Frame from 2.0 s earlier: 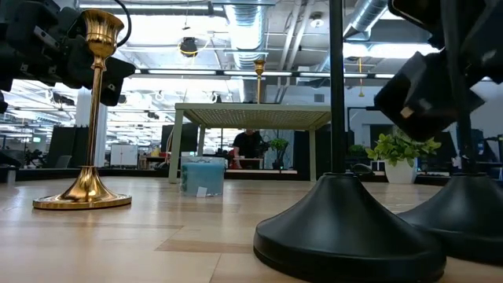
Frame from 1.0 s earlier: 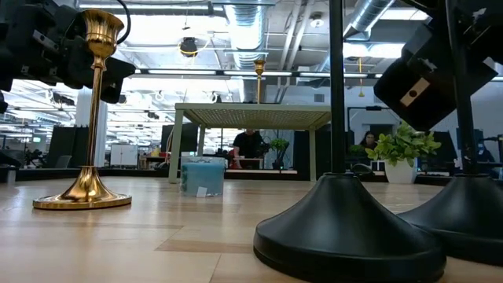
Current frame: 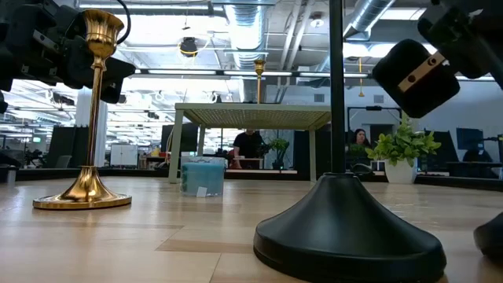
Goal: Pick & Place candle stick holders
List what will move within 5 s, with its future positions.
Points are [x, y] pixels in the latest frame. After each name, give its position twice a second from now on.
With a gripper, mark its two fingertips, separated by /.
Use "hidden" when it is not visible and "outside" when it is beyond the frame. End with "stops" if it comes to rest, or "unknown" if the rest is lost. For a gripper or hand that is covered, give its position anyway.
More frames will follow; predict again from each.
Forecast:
black candlestick holder: [500, 145] [408, 96] [372, 87] [332, 77] [281, 63] [256, 58] [240, 37] [235, 32] stops
robot's left gripper: [134, 73]/[133, 72] [134, 70]/[134, 69] [137, 67]/[136, 67] [143, 76]/[143, 76] [173, 85]/[170, 82] [213, 76]/[209, 69] [221, 47]/[217, 37] [226, 44]/[222, 34] [246, 44]/[244, 35] [245, 41]/[245, 38] [245, 40]/[245, 40]
robot's right gripper: [433, 40]/[431, 42] [385, 81]/[385, 81] [348, 93]/[348, 93] [320, 66]/[320, 66] [278, 55]/[278, 55] [244, 40]/[244, 40] [233, 20]/[233, 20] [226, 8]/[226, 8] [227, 8]/[227, 8] [229, 11]/[229, 11] [230, 10]/[229, 13]

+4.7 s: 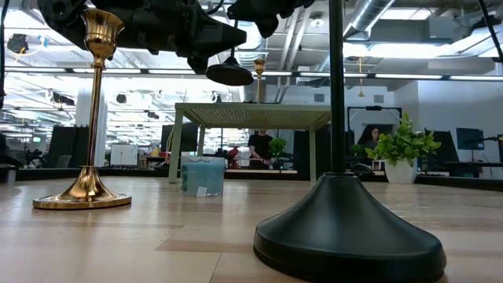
black candlestick holder: [235, 33] [235, 36] [222, 39] [207, 53] [217, 73] [224, 84] stops
robot's left gripper: [245, 40]/[245, 39] [245, 44]/[245, 44] [232, 46]/[232, 46] [209, 58]/[209, 57] [223, 81]/[224, 81] [228, 94]/[228, 94] [227, 98]/[229, 97] [216, 79]/[218, 77] [170, 42]/[166, 38] [152, 9]/[152, 8] [147, 8]/[146, 7]
robot's right gripper: [229, 12]/[229, 12] [236, 5]/[235, 11] [268, 5]/[266, 11] [296, 19]/[294, 23] [312, 53]/[311, 57] [320, 57]/[318, 61] [318, 53]/[317, 56] [318, 53]/[317, 57] [319, 53]/[317, 57] [336, 35]/[331, 41] [350, 60]/[342, 68]

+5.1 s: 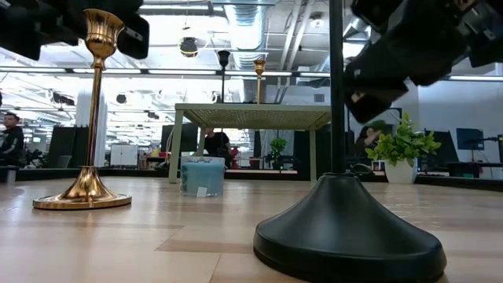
black candlestick holder: [342, 141] [342, 141] [342, 141] [342, 141] [340, 141] [338, 140] [381, 112] [305, 62] [242, 36] [221, 30] [216, 28]
robot's left gripper: [142, 1]/[141, 0] outside outside outside outside outside outside [149, 7]/[146, 5] [185, 33]/[176, 26] [219, 47]/[215, 39] [222, 42]/[220, 36]
robot's right gripper: [347, 73]/[339, 82] [363, 76]/[332, 110] outside/[318, 39] outside/[312, 36] outside/[299, 6] outside/[296, 30] outside [277, 2]/[277, 2] outside [207, 1]/[207, 1] outside

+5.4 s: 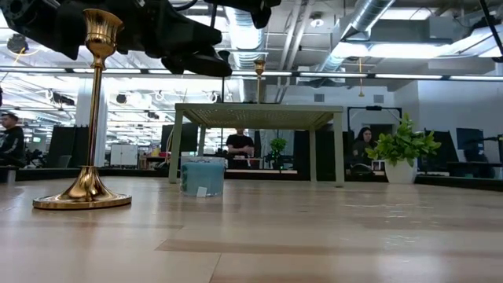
black candlestick holder: [211, 26] [214, 27] [215, 26] [214, 32] [209, 43] [211, 59] [214, 70] stops
robot's left gripper: [222, 39]/[221, 38] [223, 46]/[223, 46] [220, 34]/[220, 34] [218, 51]/[219, 51] [213, 63]/[213, 63] [215, 79]/[215, 79] [217, 88]/[218, 87] [217, 92]/[219, 91] [194, 79]/[195, 76] [159, 56]/[155, 53] [166, 26]/[165, 26]
robot's right gripper: outside [211, 2]/[211, 6] outside [266, 9]/[265, 11] outside outside outside outside outside outside outside

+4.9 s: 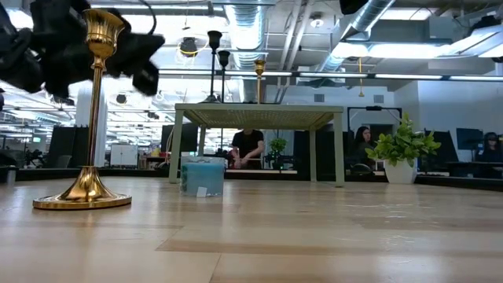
gold candlestick holder: [92, 110] [92, 110] [92, 110] [92, 110] [92, 110] [92, 110] [92, 110] [95, 111] [102, 112] [144, 59] [187, 39]
robot's left gripper: [164, 41]/[163, 41] outside [110, 35]/[109, 34] [63, 43]/[61, 42] [79, 90]/[74, 89] [102, 93]/[71, 83] [124, 94]/[97, 85] [119, 91]/[107, 86] [120, 89]/[117, 88] [156, 7]/[154, 5] outside
robot's right gripper: outside outside outside outside outside outside outside outside outside outside [258, 34]/[257, 37]

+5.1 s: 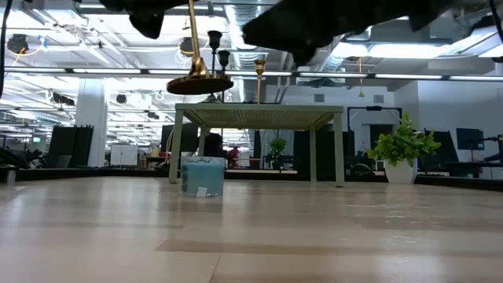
gold candlestick holder: [196, 37] [205, 39] [209, 36] [211, 35] [214, 35] [232, 42] [248, 55] [255, 67] [257, 72] stops
robot's right gripper: [244, 35]/[244, 40] [202, 26]/[204, 38] [200, 23]/[201, 29] [201, 27]/[201, 28] [203, 33]/[203, 33] [226, 37]/[226, 37] [243, 59]/[243, 59] [252, 75]/[252, 75] [253, 82]/[253, 82] [251, 80]/[255, 82] [282, 60]/[285, 64]

